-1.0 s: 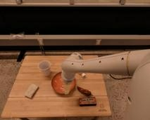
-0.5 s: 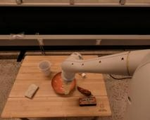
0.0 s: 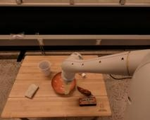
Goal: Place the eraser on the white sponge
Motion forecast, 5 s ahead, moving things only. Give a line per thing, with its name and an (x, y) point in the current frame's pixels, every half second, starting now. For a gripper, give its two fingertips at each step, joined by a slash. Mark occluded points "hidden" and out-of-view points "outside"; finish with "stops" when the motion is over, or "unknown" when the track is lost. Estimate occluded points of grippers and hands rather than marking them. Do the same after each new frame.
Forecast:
robot's right gripper: (66, 93)/(62, 77) (66, 93)/(62, 77) (66, 93)/(62, 77) (66, 93)/(62, 77) (67, 96)/(64, 79) (74, 107)/(71, 88) (78, 113)/(77, 95) (81, 114)/(80, 96) (84, 111)/(83, 94) (86, 111)/(85, 94) (87, 109)/(86, 99)

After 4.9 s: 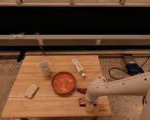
black eraser with orange label: (88, 102) (84, 103) (78, 99) (62, 94) (48, 89) (40, 90) (32, 90) (30, 89) (31, 89) stops
robot's right gripper: (87, 110)/(86, 98) (86, 105)/(86, 101) (77, 100)/(76, 97) (62, 94)/(61, 91) (48, 91)/(47, 88) (37, 91)/(35, 89) (32, 92)/(31, 90) (32, 95)/(26, 86) (34, 95)/(25, 84) (35, 94)/(26, 83) (37, 93)/(28, 80)

